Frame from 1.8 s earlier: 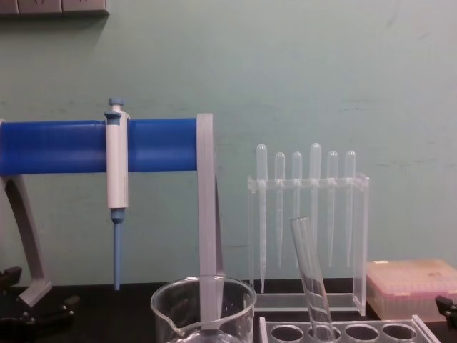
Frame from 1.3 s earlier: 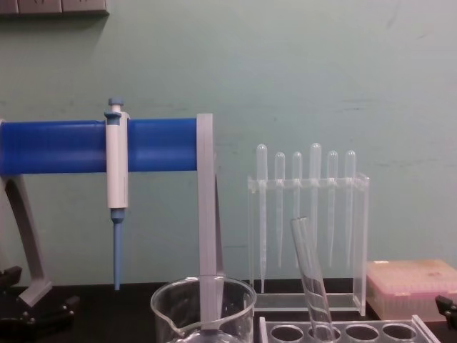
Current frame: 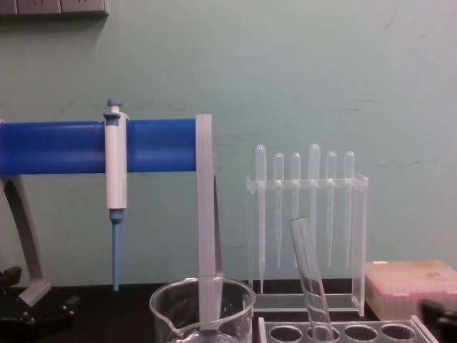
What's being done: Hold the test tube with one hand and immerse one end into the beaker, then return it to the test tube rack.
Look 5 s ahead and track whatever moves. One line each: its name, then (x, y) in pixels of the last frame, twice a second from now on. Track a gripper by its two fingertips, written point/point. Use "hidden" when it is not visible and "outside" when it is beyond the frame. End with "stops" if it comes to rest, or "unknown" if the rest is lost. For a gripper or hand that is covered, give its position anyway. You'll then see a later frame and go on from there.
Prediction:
glass test tube: (319, 312) (319, 312) (319, 312) (319, 312) (323, 302) (330, 243) (335, 213) stops
robot's right gripper: (429, 313)/outside (312, 305)/(359, 270) (280, 290)/(324, 263) (285, 287)/(310, 271) (292, 272)/(303, 266) (303, 197)/(315, 191) (305, 176)/(317, 170) (308, 178)/(321, 173) stops

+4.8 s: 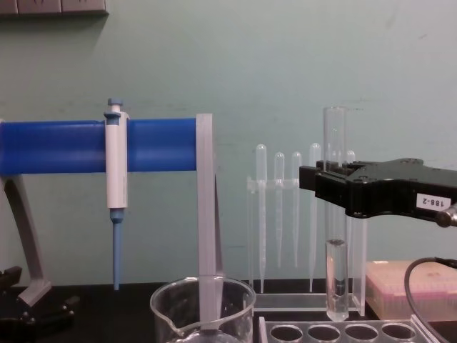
glass test tube: (336, 214) (336, 214) (336, 214) (336, 214) (336, 214) (335, 213) (319, 209) (241, 192) (207, 208) (204, 247) (201, 285)
robot's right gripper: (307, 178)/(320, 173) (307, 178)/(320, 173) (307, 178)/(320, 173) (307, 178)/(320, 173) (307, 178)/(320, 173) (307, 178)/(320, 173) (303, 166)/(315, 162) (208, 141)/(221, 137) (166, 179)/(179, 175) (165, 236)/(178, 230) (174, 256)/(188, 250)

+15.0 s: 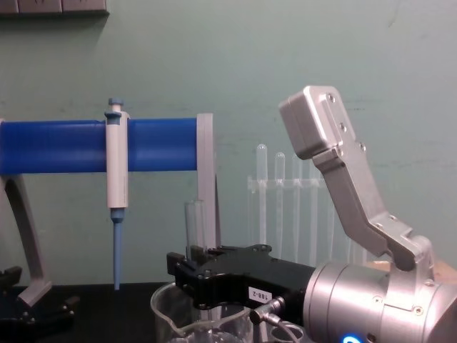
glass test tube: (201, 291) (201, 291) (201, 291) (200, 277) (200, 264) (222, 246) (278, 222) (335, 197) (343, 233) (339, 251) (332, 269)
robot's right gripper: (175, 263)/(189, 256) (175, 263)/(189, 256) (175, 263)/(189, 256) (175, 263)/(189, 256) (174, 262)/(188, 255) (175, 182)/(190, 176) (223, 103)/(239, 100) (306, 159)/(321, 155) (316, 200)/(331, 195) (313, 213)/(328, 208) (304, 232)/(319, 227)

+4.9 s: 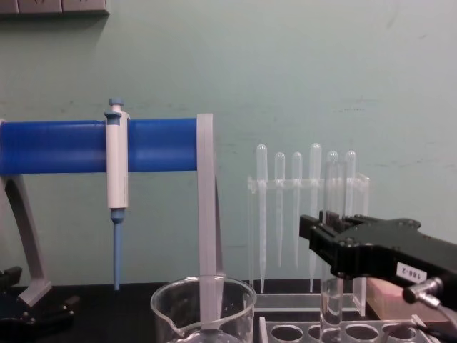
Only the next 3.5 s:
glass test tube: (333, 264) (327, 289) (326, 309) stops
robot's right gripper: (307, 225)/(321, 220) (300, 254)/(314, 249) (293, 273)/(313, 264) (280, 303)/(328, 278) (371, 337)/(439, 303) outside outside (448, 330)/outside

